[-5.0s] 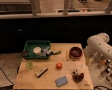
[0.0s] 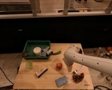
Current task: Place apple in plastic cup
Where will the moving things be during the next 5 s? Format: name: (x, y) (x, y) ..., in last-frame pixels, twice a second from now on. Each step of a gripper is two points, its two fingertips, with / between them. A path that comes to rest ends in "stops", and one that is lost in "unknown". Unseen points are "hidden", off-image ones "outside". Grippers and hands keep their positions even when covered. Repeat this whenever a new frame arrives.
robot's right gripper: (69, 72)/(63, 60) (69, 71)/(62, 60) (68, 71)/(61, 60) (68, 70)/(60, 60) (67, 70)/(60, 60) (67, 69)/(59, 61) (67, 70)/(58, 61) (66, 70)/(58, 62) (67, 70)/(58, 62) stops

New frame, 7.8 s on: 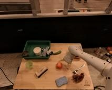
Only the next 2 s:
robot's right gripper: (68, 69)/(59, 63) (69, 69)/(60, 63) (67, 68)/(58, 62) (66, 68)/(56, 62) (63, 68)/(55, 65)

